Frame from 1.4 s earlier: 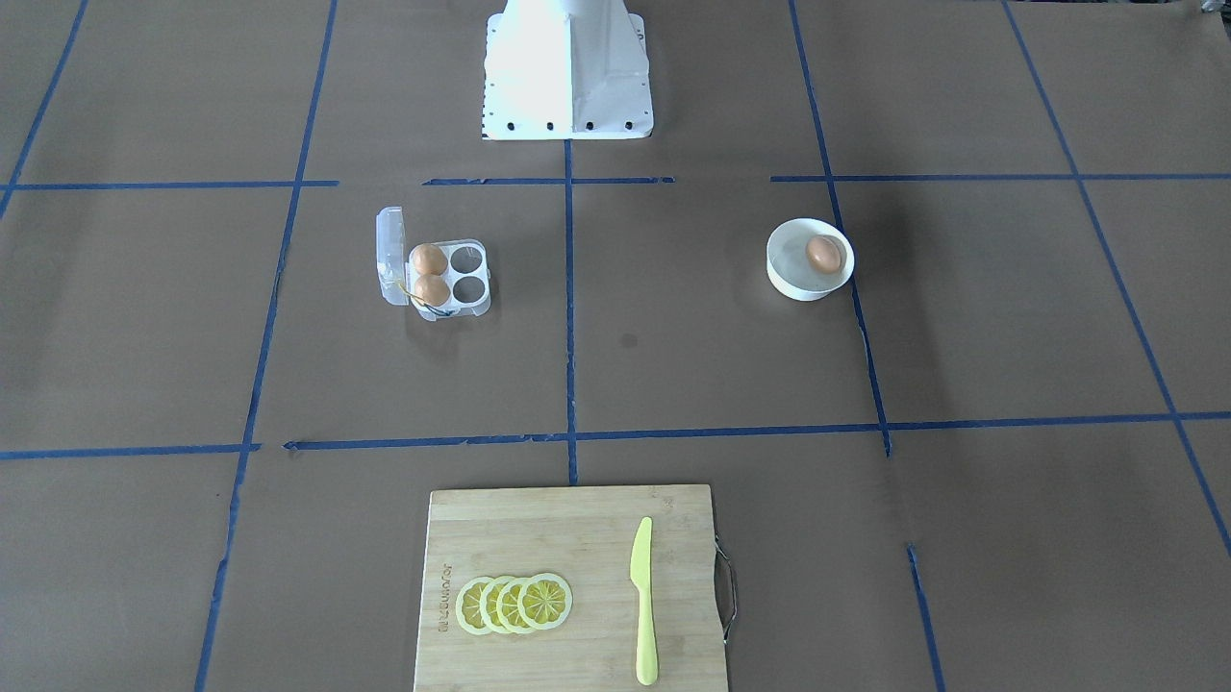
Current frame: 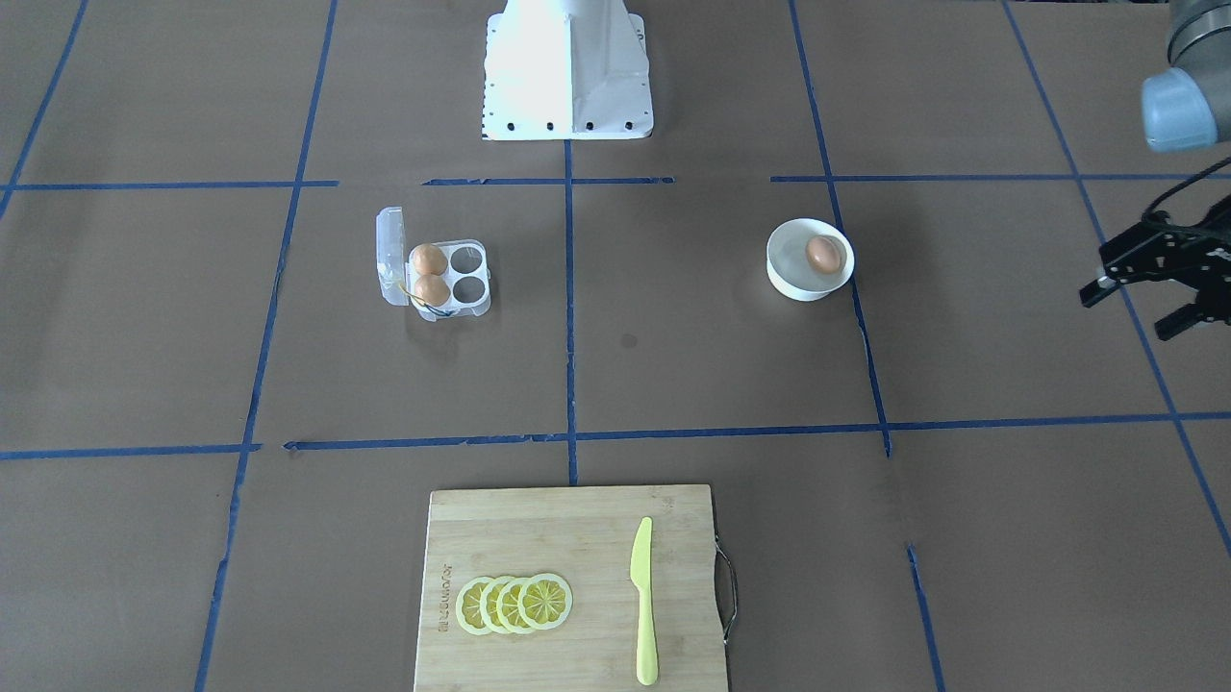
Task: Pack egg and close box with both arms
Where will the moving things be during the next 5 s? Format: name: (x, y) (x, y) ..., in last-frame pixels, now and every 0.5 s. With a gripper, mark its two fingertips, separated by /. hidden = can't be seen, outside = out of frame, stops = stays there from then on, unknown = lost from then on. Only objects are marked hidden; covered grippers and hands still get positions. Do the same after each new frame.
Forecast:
robot's left gripper: (1156, 332)/(1086, 301) (979, 278)/(913, 265) (878, 247)/(823, 254) (848, 246)/(802, 259) (837, 242)/(795, 255) (837, 248)/(796, 261) (832, 256)/(792, 269) (832, 258)/(792, 272) stops

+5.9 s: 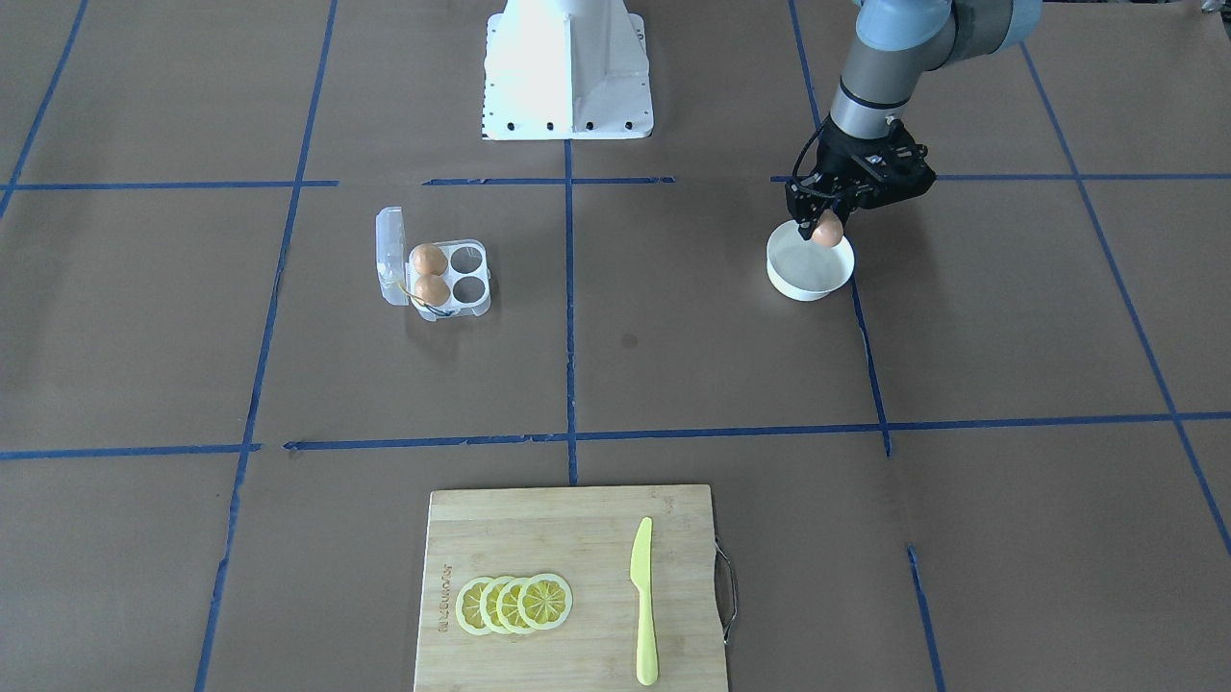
brown egg: (827, 229) (718, 237) (609, 246) (540, 250) (507, 251) (474, 252) (459, 252) stops
robot's left gripper: (833, 231)/(804, 239) (757, 235)/(726, 238) (616, 249)/(584, 241) (531, 253)/(500, 237) (478, 256)/(447, 238) (473, 264)/(443, 246) (465, 267)/(435, 250) (479, 267)/(422, 235) (502, 269)/(438, 233) (592, 259)/(520, 230) (729, 260)/(650, 235)
robot's right gripper: outside outside outside outside outside outside outside outside outside outside (37, 260)/outside

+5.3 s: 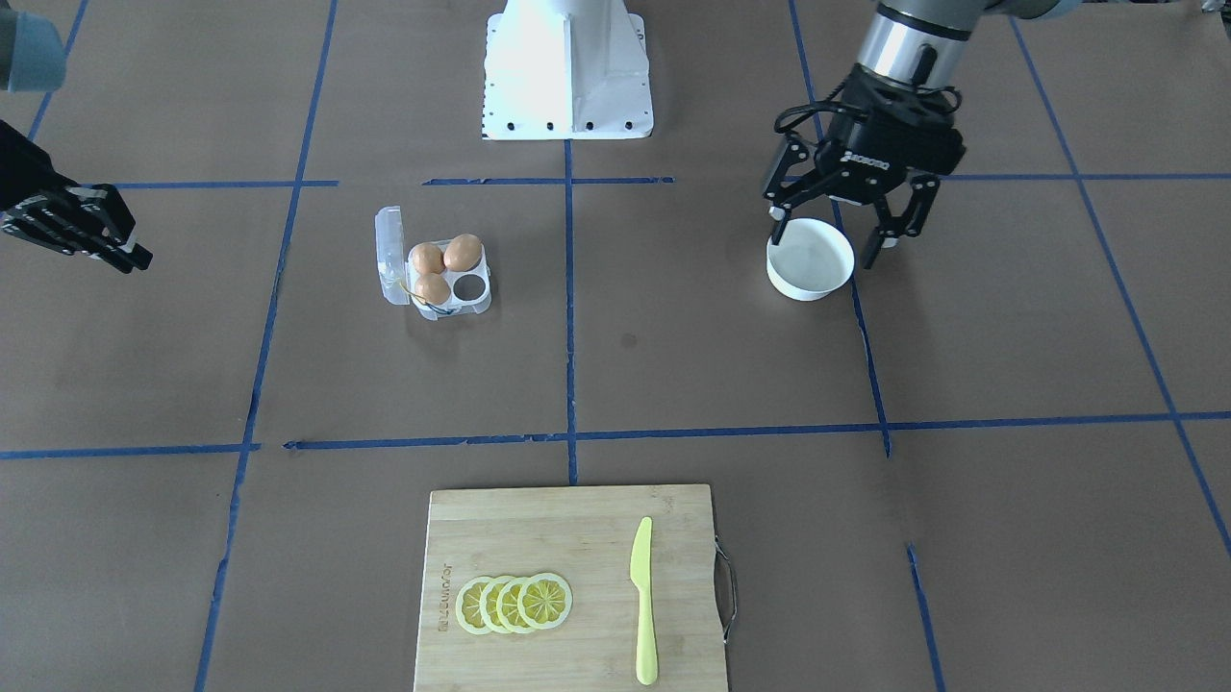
robot's left gripper: (859, 266)/(777, 244) (1125, 265)/(1024, 242) outside/(1144, 250) outside/(1151, 253) outside/(1157, 274) outside outside outside outside stops
robot's right gripper: (151, 264)/(130, 268) (269, 258)/(268, 259) (385, 247)/(385, 247) (485, 237)/(485, 237) (528, 226)/(500, 238) (443, 266)/(369, 280) (207, 317)/(112, 338) outside outside outside outside

